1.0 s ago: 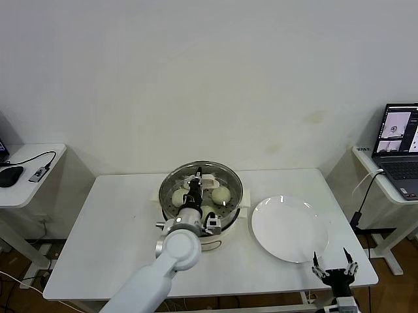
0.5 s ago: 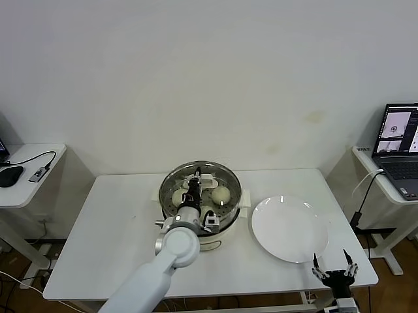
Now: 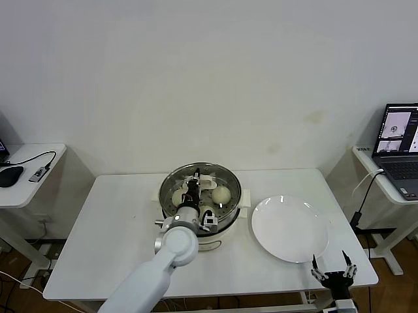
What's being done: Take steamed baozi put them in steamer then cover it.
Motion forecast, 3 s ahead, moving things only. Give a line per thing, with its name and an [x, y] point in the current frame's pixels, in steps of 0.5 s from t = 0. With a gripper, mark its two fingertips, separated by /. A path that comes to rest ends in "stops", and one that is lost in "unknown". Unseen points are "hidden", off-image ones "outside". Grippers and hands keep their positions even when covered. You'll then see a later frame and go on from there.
robot's left gripper: [199, 167]/[199, 169] [201, 168]/[201, 170] [200, 164]/[202, 173] [187, 167]/[193, 187] [153, 197]/[175, 214] [120, 253]/[150, 257] [106, 273]/[136, 272]
robot's right gripper: [343, 251]/[315, 254] [342, 251]/[314, 254] [340, 252]/[313, 255] [336, 252]/[309, 256] [330, 251]/[302, 255] [320, 255]/[294, 261] [310, 260]/[284, 267]

